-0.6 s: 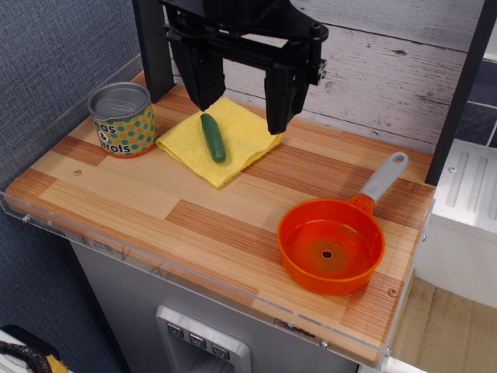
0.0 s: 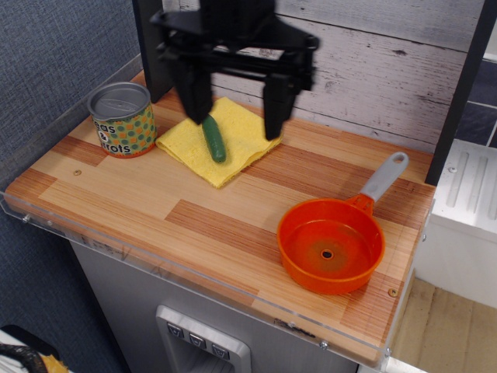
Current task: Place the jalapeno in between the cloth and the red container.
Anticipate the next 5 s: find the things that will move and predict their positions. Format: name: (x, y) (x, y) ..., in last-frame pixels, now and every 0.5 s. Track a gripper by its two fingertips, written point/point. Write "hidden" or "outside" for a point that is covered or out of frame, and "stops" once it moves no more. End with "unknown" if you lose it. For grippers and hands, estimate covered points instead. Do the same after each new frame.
green jalapeno: (214, 138) (214, 138) (214, 138) (214, 138) (214, 138) (215, 139) (217, 141) (232, 134) (258, 124) (292, 124) (317, 148)
black robot gripper: (199, 123)/(272, 139) (193, 125)/(259, 130) (188, 127)/(247, 120) (187, 134)/(241, 124) (189, 144)/(241, 136) (198, 150)/(236, 144) (206, 151)/(231, 148) (221, 145)/(247, 142) (247, 134)/(272, 134) (279, 133)/(305, 135) (303, 154)/(330, 159)

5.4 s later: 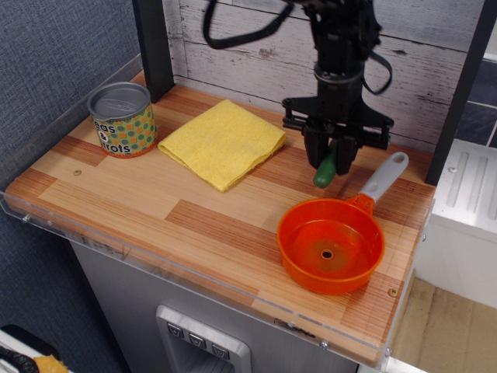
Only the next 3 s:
green jalapeno: (329, 162) (330, 172) (327, 173) (309, 173) (304, 173) stops
black robot gripper: (316, 167)/(342, 174) (316, 177)/(342, 184) (310, 180)/(341, 186) (290, 169)/(343, 178) (287, 155)/(341, 163) (268, 127)/(325, 135) (231, 98)/(288, 109)

